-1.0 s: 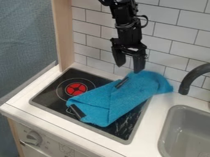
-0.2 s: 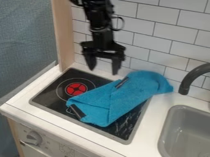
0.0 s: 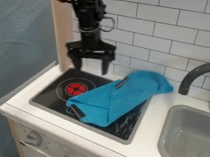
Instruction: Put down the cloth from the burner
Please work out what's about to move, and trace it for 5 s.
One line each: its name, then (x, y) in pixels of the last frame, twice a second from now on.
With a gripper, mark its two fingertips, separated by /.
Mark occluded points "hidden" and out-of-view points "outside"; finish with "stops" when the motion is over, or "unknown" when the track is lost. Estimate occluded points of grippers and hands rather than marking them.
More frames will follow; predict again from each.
blue cloth: (119, 97) (119, 97) (119, 97) (119, 97) (119, 97) (119, 97) (121, 96) (122, 95) (124, 93) (128, 90) (131, 88)
black robot gripper: (78, 70)/(104, 75) (64, 89)/(92, 89) (60, 102)/(86, 99) (60, 111)/(84, 107) (65, 116)/(85, 112) (73, 117)/(81, 115) (76, 114)/(80, 112) (78, 109)/(82, 107) (86, 99)/(90, 98) (103, 82)/(107, 81) (121, 79)/(125, 77)

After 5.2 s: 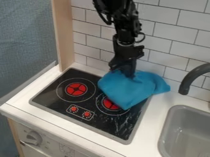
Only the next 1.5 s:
black robot gripper: (129, 79)/(132, 77) (130, 87)/(133, 85) (126, 90)/(135, 85) (122, 92)/(138, 83)

